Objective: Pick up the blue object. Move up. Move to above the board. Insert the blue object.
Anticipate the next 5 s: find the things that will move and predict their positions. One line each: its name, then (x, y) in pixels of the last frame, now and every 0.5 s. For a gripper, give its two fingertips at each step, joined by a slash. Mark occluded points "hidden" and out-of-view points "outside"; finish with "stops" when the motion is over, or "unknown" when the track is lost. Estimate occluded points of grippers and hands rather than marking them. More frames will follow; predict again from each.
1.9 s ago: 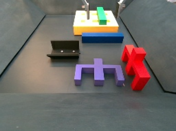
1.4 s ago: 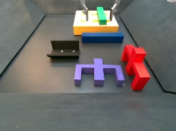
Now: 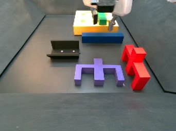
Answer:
blue rectangular bar: (103, 38) (103, 38) (103, 38) (103, 38) (103, 38) (103, 38) (103, 39) (103, 39) (104, 36) (104, 33) (105, 31)
gripper: (95, 24)/(109, 30) (98, 26)/(107, 34) (100, 27)/(105, 35) (102, 30)/(106, 39) (102, 34)/(105, 42) (103, 35)/(105, 44) (103, 37)/(104, 41) (104, 37)/(105, 40) (104, 36)/(105, 40) (104, 36)/(104, 40) (105, 23)/(106, 27)

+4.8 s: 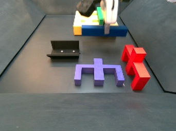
blue rectangular bar: (105, 31) hidden hidden hidden hidden hidden hidden hidden hidden (92, 3) (90, 10)
gripper: (105, 28)/(106, 32) (109, 2)/(110, 4) outside outside outside outside outside outside outside (88, 0)/(95, 0) (86, 8)/(93, 8)

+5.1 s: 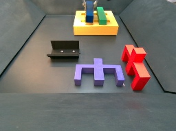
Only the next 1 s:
gripper: (85, 10)/(92, 10) (83, 12)/(90, 13) (85, 13)/(91, 14)

